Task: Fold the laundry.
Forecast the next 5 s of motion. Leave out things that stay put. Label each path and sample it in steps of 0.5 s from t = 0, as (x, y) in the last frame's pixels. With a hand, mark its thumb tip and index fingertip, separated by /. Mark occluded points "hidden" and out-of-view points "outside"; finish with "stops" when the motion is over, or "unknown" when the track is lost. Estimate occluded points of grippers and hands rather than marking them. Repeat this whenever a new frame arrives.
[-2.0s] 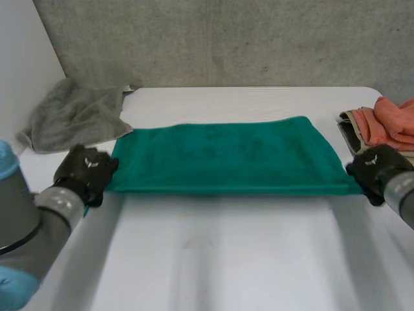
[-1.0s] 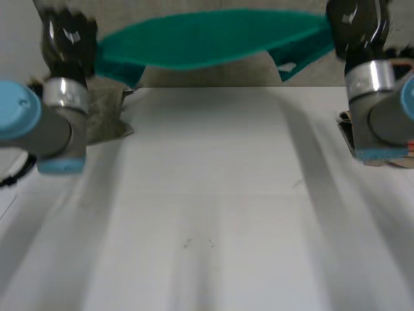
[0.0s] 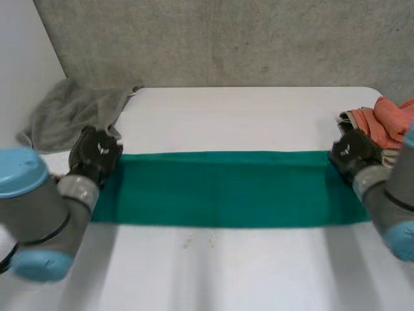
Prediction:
green towel: (229, 189) (232, 176) (232, 177) (240, 178) (260, 185) (215, 185) (215, 186) (215, 186) (216, 187) (205, 185) (199, 188)
left robot hand: (113, 167)/(120, 150) (128, 147)/(136, 123) (125, 165)/(137, 119) (119, 174)/(133, 124) (96, 164)/(107, 105) (93, 168)/(102, 108) (144, 178)/(163, 121) (162, 206)/(180, 174) (155, 214)/(169, 190) (128, 196)/(143, 148) (141, 176)/(151, 116)
right robot hand: (340, 172)/(331, 157) (326, 151)/(316, 125) (350, 186)/(335, 140) (359, 182)/(348, 160) (351, 141)/(338, 115) (159, 198)/(142, 178) (270, 217)/(254, 164) (279, 225)/(266, 172) (278, 210)/(272, 180) (197, 213)/(182, 191) (197, 199)/(169, 145)

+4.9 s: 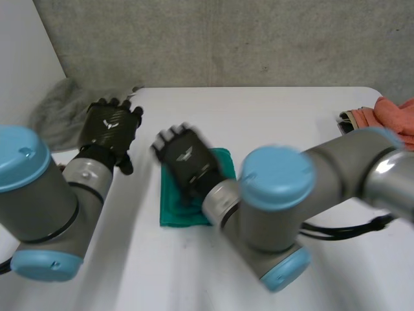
green towel: (199, 188) (199, 188) (191, 196) (192, 194) (191, 189) (203, 176) (272, 151) (341, 126) (397, 107) (397, 112) (397, 115)
left robot hand: (128, 172)/(139, 110) (191, 195)/(201, 143) (166, 220)/(179, 171) (172, 184)/(198, 128) (177, 165)/(210, 104) (180, 169)/(212, 106) (180, 169)/(212, 107) (180, 169)/(213, 107) (179, 169)/(213, 107) (180, 166)/(214, 102) (136, 128)/(154, 60)
right robot hand: (186, 201)/(155, 147) (241, 189)/(229, 138) (224, 217)/(210, 170) (214, 228)/(194, 178) (203, 226)/(183, 181) (196, 210)/(180, 178) outside outside outside outside (284, 139)/(267, 75)

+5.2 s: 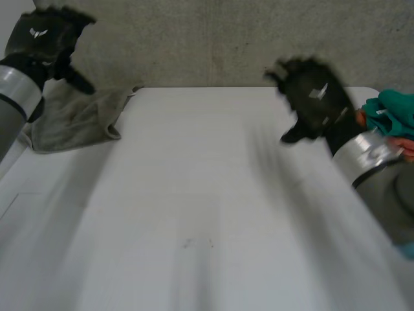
grey towel: (74, 117) (74, 117) (74, 117) (74, 117) (74, 117) (122, 136) (188, 175) (194, 181) (192, 178) (190, 175) (190, 171)
left robot hand: (91, 91)/(94, 21) (74, 149)/(86, 110) (101, 141)/(113, 109) (112, 135)/(120, 116) (114, 135)/(120, 125) (182, 164)/(198, 146) (221, 191)/(249, 148) (146, 158)/(171, 100) (128, 167)/(151, 115) (110, 176)/(130, 130) (99, 185)/(118, 142)
right robot hand: (284, 139)/(267, 75) (285, 207)/(260, 151) (290, 208)/(266, 153) (291, 211)/(266, 156) (291, 212)/(266, 157) (303, 205)/(281, 151) (316, 213)/(293, 157) (308, 235)/(283, 180) (293, 235)/(274, 191) (278, 236)/(265, 203) (280, 222)/(270, 198)

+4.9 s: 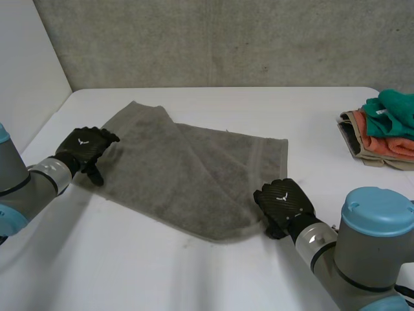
grey towel: (188, 173) (196, 164) (210, 170) (210, 170) (210, 170) (211, 170) (211, 170) (213, 173) (213, 174) (216, 174) (220, 178)
left robot hand: (100, 183)/(118, 140) (96, 190)/(116, 150) (104, 203)/(124, 166) (109, 209)/(130, 174) (109, 208)/(128, 176) (111, 198)/(128, 171) (106, 186)/(118, 157) (111, 204)/(128, 173) (115, 210)/(133, 178) (118, 190)/(128, 172) (112, 182)/(121, 166)
right robot hand: (269, 231)/(259, 206) (323, 185)/(317, 165) (347, 184)/(339, 165) (347, 186)/(338, 166) (346, 189)/(338, 168) (347, 188)/(338, 168) (350, 187)/(341, 166) (346, 200)/(336, 178) (344, 205)/(333, 183) (343, 205)/(332, 183) (344, 192)/(333, 172)

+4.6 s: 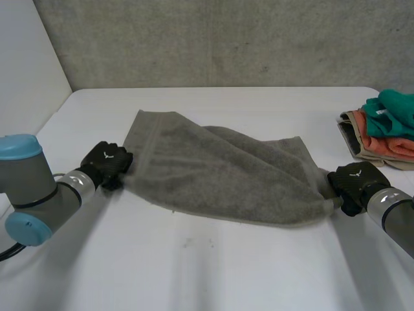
grey towel: (217, 174) (221, 178) (225, 183) (220, 91) (221, 179) (230, 190) (233, 181) (237, 182) (255, 184) (239, 178) (217, 187)
left robot hand: (118, 185)/(127, 171) (111, 182)/(119, 165) (103, 178)/(111, 159) (93, 92)/(98, 74) (90, 209)/(99, 192) (115, 168)/(124, 152) (130, 163)/(144, 117) (125, 179)/(142, 122) (127, 192)/(146, 135) (108, 178)/(123, 117) (127, 177)/(144, 118)
right robot hand: (343, 205)/(332, 183) (344, 189)/(333, 169) (344, 173)/(333, 155) (340, 87)/(331, 67) (355, 196)/(341, 178) (340, 178)/(329, 161) (339, 144)/(330, 114) (363, 185)/(350, 138) (403, 178)/(393, 154) (242, 147)/(221, 126) (216, 181)/(185, 134)

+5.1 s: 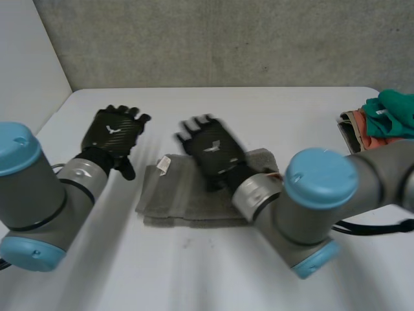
grey towel: (212, 189) (202, 186) (193, 188) (191, 195) (190, 195) (187, 194) (185, 190) (184, 181) (220, 149) (333, 65) (395, 95)
left robot hand: (131, 177)/(148, 118) (126, 177)/(141, 116) (129, 175)/(143, 113) (151, 188)/(167, 128) (168, 206)/(189, 147) (195, 183)/(246, 113) (195, 181)/(246, 109) (194, 179)/(244, 108) (193, 174)/(244, 104) (194, 173)/(245, 101) (195, 176)/(246, 104)
right robot hand: (211, 188)/(178, 136) (184, 199)/(158, 166) (171, 202)/(150, 170) (202, 196)/(181, 139) (220, 209)/(198, 158) (215, 238)/(189, 189) (204, 221)/(181, 186) (201, 205)/(183, 175) (237, 163)/(221, 135) (332, 62)/(319, 29) outside

